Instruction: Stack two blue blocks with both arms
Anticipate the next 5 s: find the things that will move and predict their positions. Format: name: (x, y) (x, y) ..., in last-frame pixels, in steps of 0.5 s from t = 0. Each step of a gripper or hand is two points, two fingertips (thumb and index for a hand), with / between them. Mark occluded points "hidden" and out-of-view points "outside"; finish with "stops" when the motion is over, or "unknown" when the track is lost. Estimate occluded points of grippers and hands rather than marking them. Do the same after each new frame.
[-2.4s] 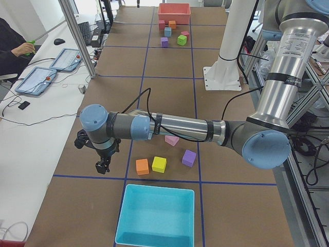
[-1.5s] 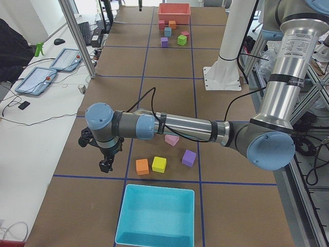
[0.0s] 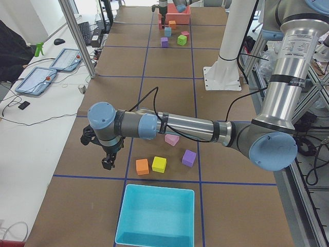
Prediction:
light blue block: (168, 32) (168, 32) (168, 32) (168, 32) (168, 32) (168, 32) (168, 32) (165, 30) (163, 28) (160, 26) (155, 27)
robot's left gripper: (113, 166)/(121, 148) (113, 166)/(122, 148) (113, 166)/(122, 148) (113, 166)/(122, 148) (113, 166)/(121, 148) (113, 166)/(122, 148) (113, 166)/(122, 148) (113, 166)/(122, 148) (112, 160)/(119, 142) (116, 145)/(121, 129) (124, 130)/(127, 116)
robot's right gripper: (163, 27)/(164, 23) (166, 30)/(166, 26) (167, 31)/(168, 26) (169, 31)/(169, 26) (169, 32)/(169, 27) (169, 33)/(169, 28) (169, 33)/(168, 29) (168, 34)/(168, 30) (167, 33)/(166, 30) (160, 28)/(160, 25) (155, 29)/(155, 25)

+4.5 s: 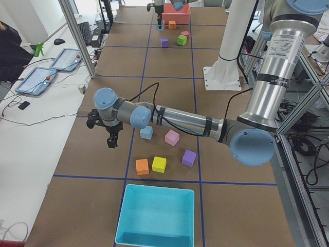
light blue block: (160, 26) (155, 27) (157, 35) (161, 44) (165, 52) (167, 60) (165, 66) (163, 70) (163, 73) stops
person's hand: (3, 27)/(1, 25) (4, 27)/(1, 24) (4, 27)/(1, 24) (4, 27)/(1, 25) (4, 27)/(1, 25) (4, 27)/(1, 25) (4, 27)/(1, 25) (4, 27)/(1, 25) (4, 27)/(1, 25) (4, 27)/(1, 25) (12, 32)/(10, 31)
robot's left gripper: (116, 145)/(121, 130) (123, 131)/(127, 117) (127, 125)/(131, 113) (129, 126)/(133, 114) (132, 131)/(135, 118) (135, 131)/(139, 120) (137, 131)/(141, 120) stops
robot's right gripper: (160, 28)/(160, 25) (155, 29)/(155, 25) (157, 36)/(158, 32) (161, 46)/(162, 42) (166, 54)/(167, 50) (167, 63)/(168, 59) (165, 68)/(166, 64) (163, 73)/(164, 69) (163, 75)/(164, 70) stops

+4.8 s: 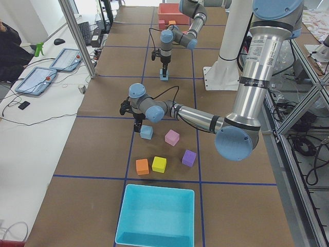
light blue block: (147, 132) (147, 132) (147, 132) (147, 132) (147, 132) (147, 132) (147, 133) (147, 133) (146, 132) (146, 125) (146, 112)
person's hand: (4, 27)/(1, 25) (20, 37)/(19, 38) (35, 46)/(36, 50) outside outside outside outside outside outside outside outside
robot's left gripper: (139, 132)/(143, 120) (140, 134)/(144, 122) (141, 136)/(145, 124) (142, 137)/(146, 125) (143, 137)/(148, 125) (144, 138)/(148, 126) (144, 138)/(148, 127) (144, 138)/(148, 128) (145, 137)/(148, 129) (144, 133)/(147, 126) (145, 121)/(147, 114)
robot's right gripper: (164, 76)/(165, 71) (164, 76)/(165, 69) (157, 66)/(159, 60) (151, 48)/(152, 42) (146, 29)/(145, 24) (145, 20)/(143, 14) (144, 16)/(143, 11) (143, 15)/(141, 10) (143, 15)/(141, 9) stops

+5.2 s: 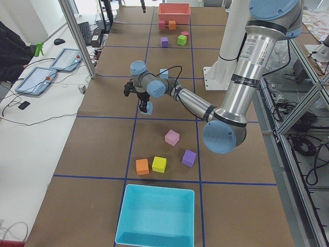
light blue block: (147, 108) (152, 90) (157, 73) (158, 66) (160, 66) (161, 66) (162, 67) stops
robot's left gripper: (145, 112)/(148, 104) (152, 88)/(152, 81) (157, 77)/(157, 70) (158, 71)/(158, 64) (158, 68)/(157, 62) (160, 69)/(160, 64) (162, 70)/(162, 65) stops

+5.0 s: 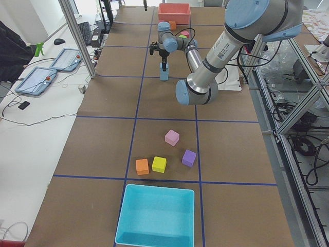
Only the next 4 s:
robot's left gripper: (164, 71)/(164, 65) (164, 70)/(165, 62) (156, 62)/(158, 54) (136, 77)/(141, 68) (121, 112)/(129, 100) (109, 142)/(118, 126) (104, 158)/(114, 141) (103, 175)/(113, 158) (103, 177)/(113, 160)

